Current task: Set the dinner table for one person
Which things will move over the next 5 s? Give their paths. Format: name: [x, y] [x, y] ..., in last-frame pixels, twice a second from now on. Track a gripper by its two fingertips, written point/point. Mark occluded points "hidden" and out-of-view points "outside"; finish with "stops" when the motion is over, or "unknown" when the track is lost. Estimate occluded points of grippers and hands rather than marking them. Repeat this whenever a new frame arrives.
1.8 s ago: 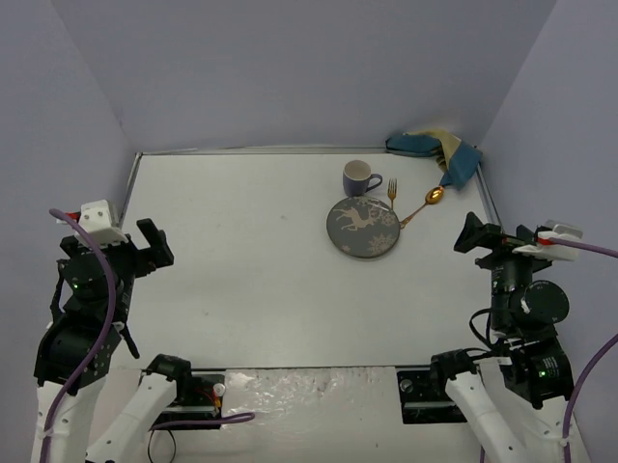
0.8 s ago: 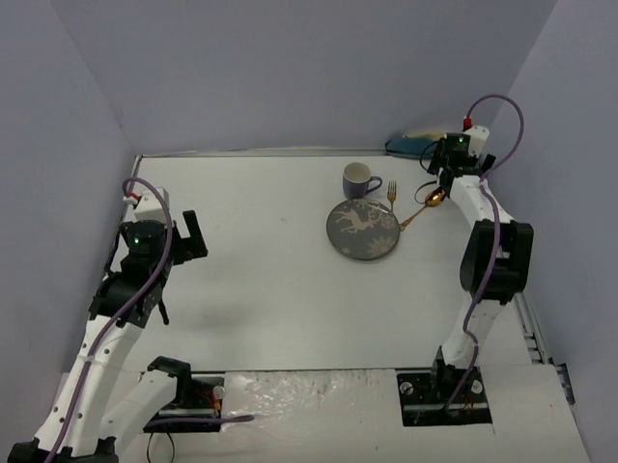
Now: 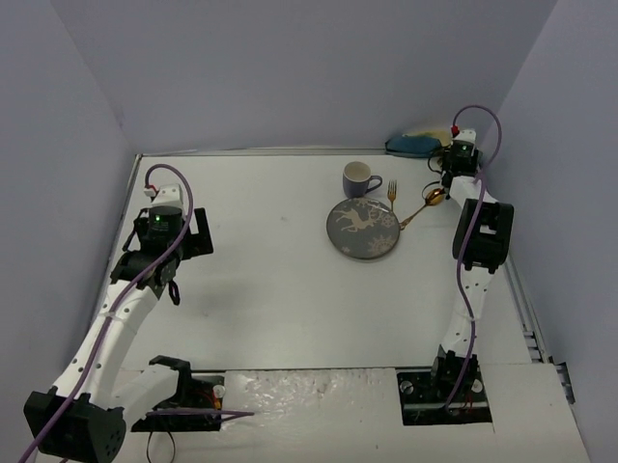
blue and tan placemat: [441, 152] [403, 117] [314, 152] [282, 238] [284, 271] [284, 272] [284, 273] [282, 270] [270, 254] [252, 256] [247, 263]
robot's left gripper: [165, 243]/[204, 237] [164, 242]/[203, 236] [159, 240]/[199, 232] [167, 248]/[205, 239] [253, 273]/[287, 284] [308, 299]/[329, 326] [308, 308]/[319, 331] [312, 310]/[313, 311] [266, 232]/[267, 232] [200, 270]/[202, 269] [193, 276]/[194, 275]
robot's right gripper: [453, 172]/[466, 174] [438, 132]/[440, 132] [331, 73]/[335, 71] [315, 223]/[344, 212] [347, 238]/[380, 236] [400, 239]/[432, 253] [403, 241]/[435, 257] [399, 243]/[431, 257] [359, 238]/[389, 245] [300, 247]/[326, 245] [275, 256]/[301, 255]

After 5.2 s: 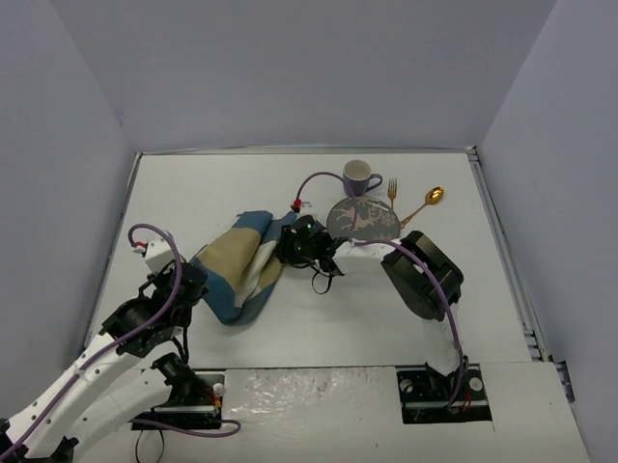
blue and tan placemat: [247, 264] [243, 249] [240, 249] [243, 260] [244, 260] [246, 261] [247, 262] [248, 263] [238, 251] [225, 235] [225, 235]
robot's left gripper: [190, 274]/[191, 274] [158, 245]/[159, 244] [169, 276]/[170, 275] [175, 286]/[176, 285] [176, 290]/[177, 289] [166, 305]/[184, 290] [204, 237]/[239, 232] [243, 244]/[274, 240] [229, 228]/[258, 220] [222, 214]/[251, 208] [221, 212]/[250, 209]
robot's right gripper: [278, 254]/[289, 254] [287, 223]/[289, 222] [297, 245]/[318, 238] [313, 278]/[336, 273] [329, 283]/[332, 283] [335, 278]/[349, 277] [328, 247]/[363, 242] [346, 245]/[382, 243] stops

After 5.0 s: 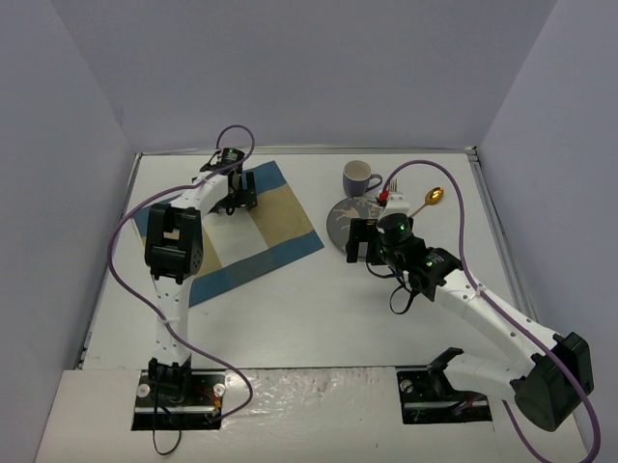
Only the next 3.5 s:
robot's left gripper: [220, 213]/[250, 209] [195, 220]/[226, 208] [177, 254]/[205, 238] [169, 259]/[198, 244] [167, 253]/[197, 239] [179, 227]/[211, 217] [177, 248]/[211, 240] [177, 249]/[211, 241]
robot's right gripper: [347, 247]/[383, 245] [348, 244]/[384, 242] [351, 249]/[387, 248] [352, 250]/[388, 248] [354, 251]/[390, 249] [369, 238]/[404, 243] [379, 246]/[401, 263] [372, 235]/[386, 250]

